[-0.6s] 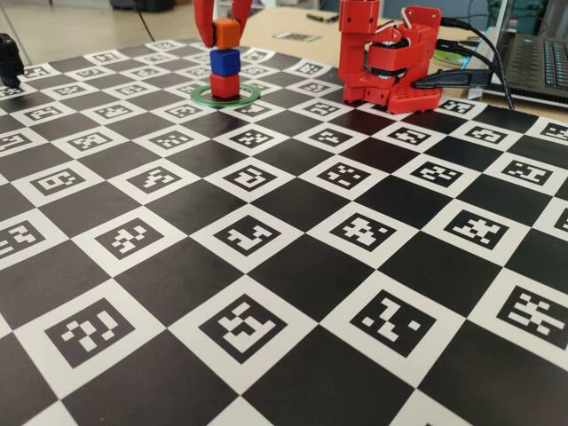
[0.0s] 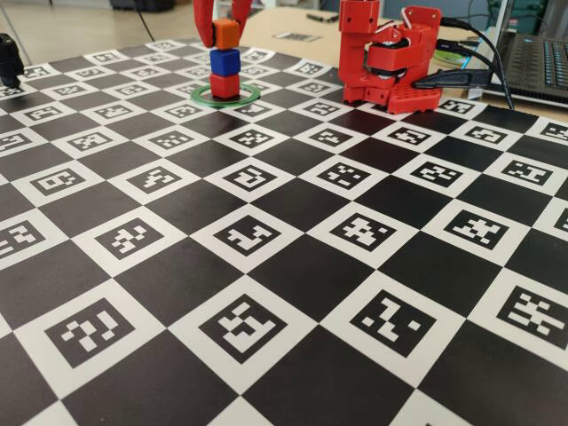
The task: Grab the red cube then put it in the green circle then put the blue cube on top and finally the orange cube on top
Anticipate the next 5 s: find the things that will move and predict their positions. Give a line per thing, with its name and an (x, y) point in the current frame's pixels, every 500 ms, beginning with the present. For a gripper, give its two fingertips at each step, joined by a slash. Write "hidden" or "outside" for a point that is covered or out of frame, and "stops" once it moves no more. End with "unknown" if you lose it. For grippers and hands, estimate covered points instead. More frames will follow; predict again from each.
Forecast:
red gripper: (210, 47)/(236, 42) (210, 49)/(236, 44) (207, 51)/(236, 46) (198, 47)/(236, 42) (186, 25)/(233, 25) (198, 32)/(221, 34) (213, 44)/(218, 46) (246, 72)/(252, 73) (278, 100)/(285, 101) (305, 123)/(313, 123) (310, 126)/(318, 123)

